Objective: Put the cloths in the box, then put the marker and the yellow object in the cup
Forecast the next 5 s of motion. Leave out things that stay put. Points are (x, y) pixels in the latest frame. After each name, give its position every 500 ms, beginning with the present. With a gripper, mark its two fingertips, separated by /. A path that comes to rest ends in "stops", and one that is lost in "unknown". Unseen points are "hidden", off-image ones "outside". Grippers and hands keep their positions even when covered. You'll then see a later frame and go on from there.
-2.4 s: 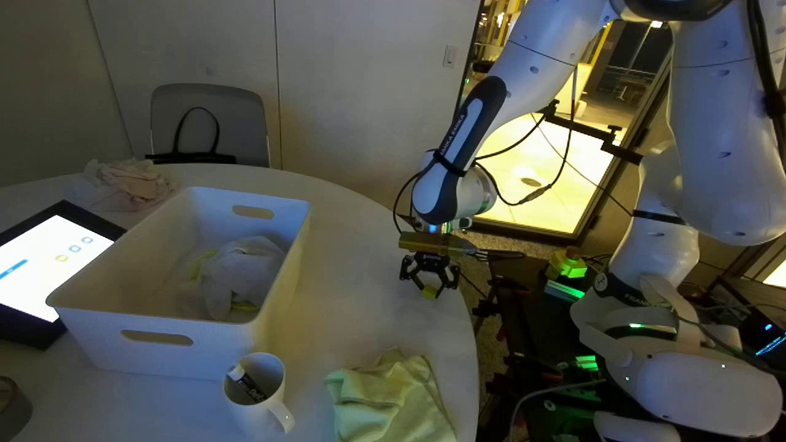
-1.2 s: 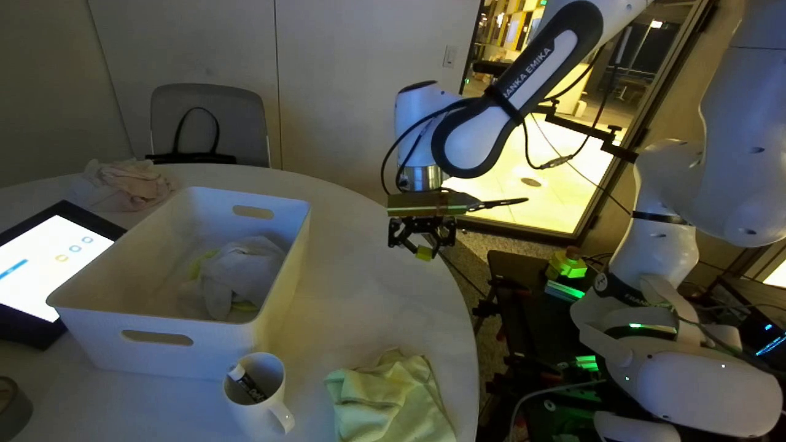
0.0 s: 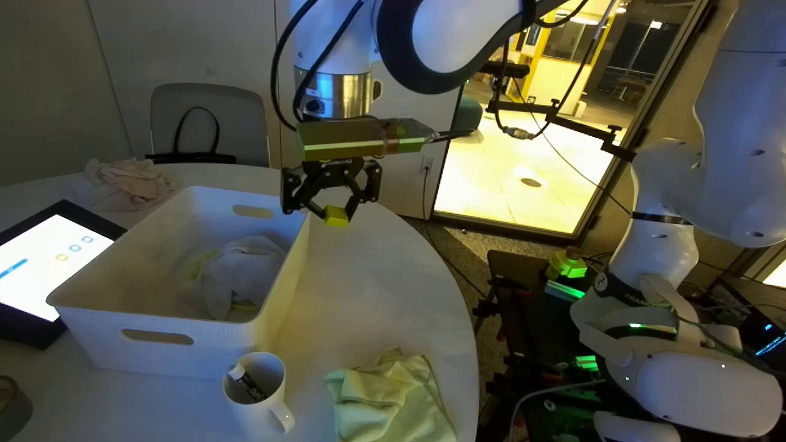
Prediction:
yellow block: (336, 217) (303, 250) (270, 283) (250, 316) (252, 337) (254, 346) hidden hidden hidden hidden hidden
gripper: (344, 222)/(320, 227) (295, 245)/(270, 255) (265, 278)/(241, 296) (260, 311)/(239, 335) (261, 334)/(242, 360) (263, 341)/(246, 367) (259, 340)/(242, 366) (264, 322)/(229, 374) (280, 319)/(246, 373) (341, 342)/(314, 391) (367, 377)/(338, 417)

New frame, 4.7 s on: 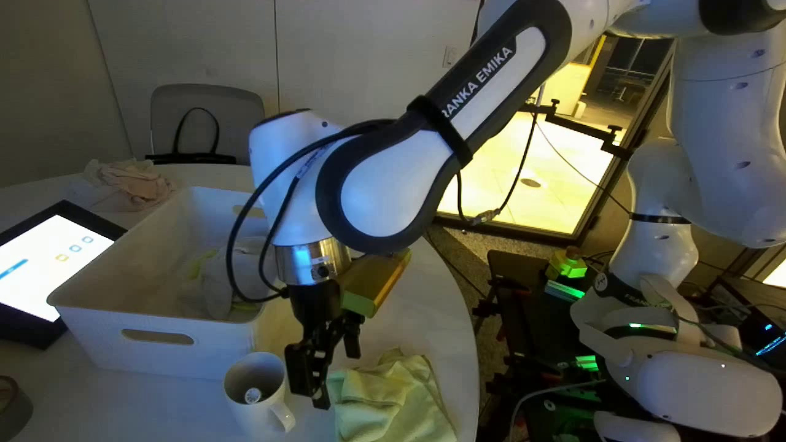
light green cloth: (389, 403) (389, 403) (389, 403) (389, 403) (391, 405) (388, 405) (381, 375) (384, 284) (390, 204) (371, 152) (311, 148)
green-capped marker: hidden hidden hidden hidden hidden hidden hidden (357, 306) (344, 293) (326, 277) (322, 274)
gripper: (353, 356)/(325, 403) (374, 379)/(345, 416) (380, 377)/(354, 412) (381, 383)/(356, 419) (380, 400)/(367, 419) (374, 402)/(370, 406) (380, 341)/(375, 343) (400, 243)/(395, 245) (416, 155)/(411, 157) (395, 105)/(389, 106) (325, 93)/(319, 94)

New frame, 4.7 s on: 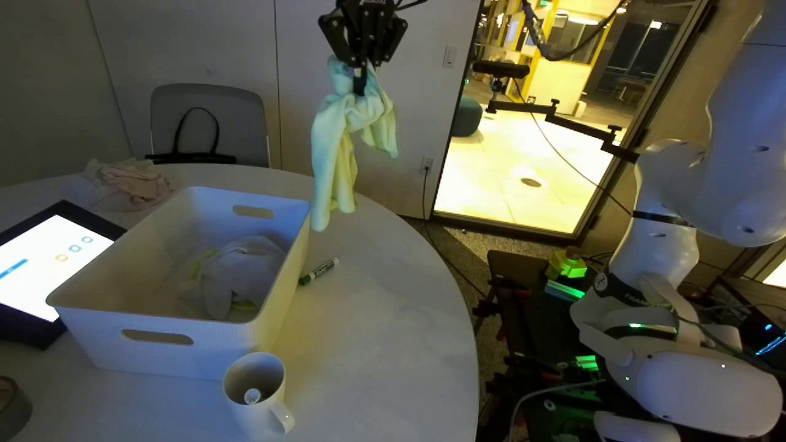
light green cloth: (348, 135) (279, 159) (246, 187) (249, 278) stops
gripper: (366, 91)/(360, 92) (294, 108)/(287, 110) (260, 135)/(253, 138) (268, 143)/(236, 153) (287, 193)/(242, 216) (320, 269)/(277, 295) (371, 292)/(332, 310) (399, 278)/(374, 296) (401, 247)/(391, 270) (379, 232)/(378, 257) (353, 228)/(359, 254)

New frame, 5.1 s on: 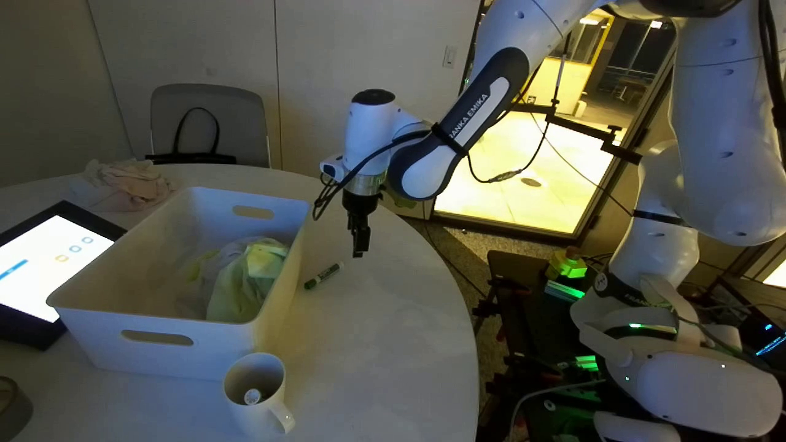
green-capped marker: (323, 276) (323, 276) (323, 276) (323, 276) (323, 276) (323, 276) (323, 276) (323, 276) (322, 274) (322, 265) (322, 256)
gripper: (351, 229)/(357, 255) (338, 238)/(348, 263) (328, 244)/(341, 268) (323, 254)/(337, 278) (322, 260)/(337, 284) (320, 266)/(336, 288) (320, 268)/(336, 290) (321, 271)/(330, 284) (322, 275)/(326, 280) (322, 270)/(325, 275) (322, 254)/(325, 260)

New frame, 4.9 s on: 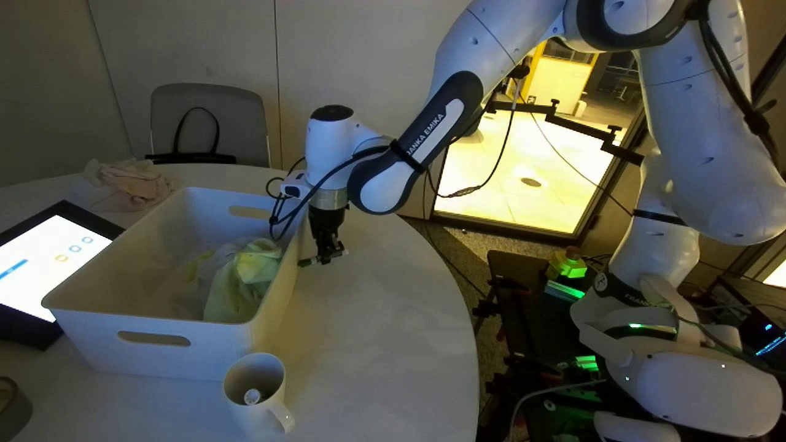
green-capped marker: (322, 258) (322, 242) (328, 234) (337, 230) (346, 225) (343, 231) (336, 235) (331, 238) (325, 243) (318, 248) (305, 258)
gripper: (322, 256)/(325, 262) (321, 239)/(324, 245) (326, 226)/(330, 233) (342, 220)/(345, 228) (346, 219)/(349, 227) (342, 227)/(345, 236) (336, 231)/(339, 241) (329, 234)/(331, 244) (322, 240)/(325, 250) (316, 242)/(319, 252) (307, 253)/(310, 264)

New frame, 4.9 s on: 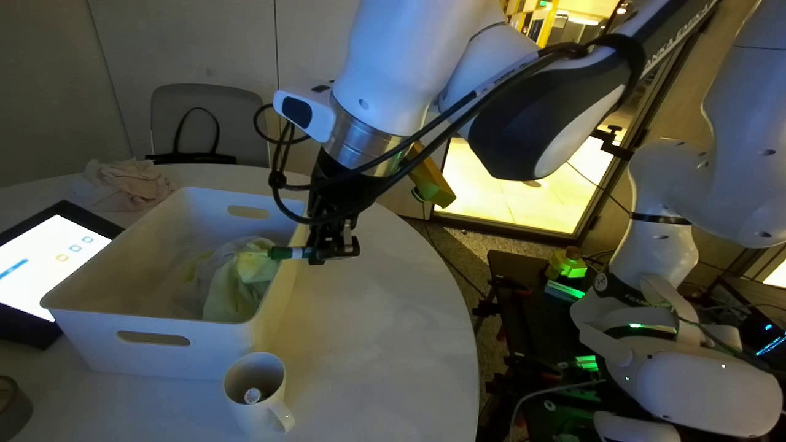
green-capped marker: (313, 252) (282, 274) (251, 302) (229, 330) (233, 356) (254, 380) (253, 381) (250, 379) (246, 377) (236, 371) (228, 369)
gripper: (311, 249)/(314, 260) (285, 268)/(288, 280) (249, 298)/(251, 312) (228, 327)/(227, 341) (235, 352)/(234, 366) (264, 376)/(264, 391) (255, 364)/(253, 378) (251, 364)/(248, 378) (247, 375)/(243, 389) (235, 360)/(231, 374) (228, 365)/(224, 379)

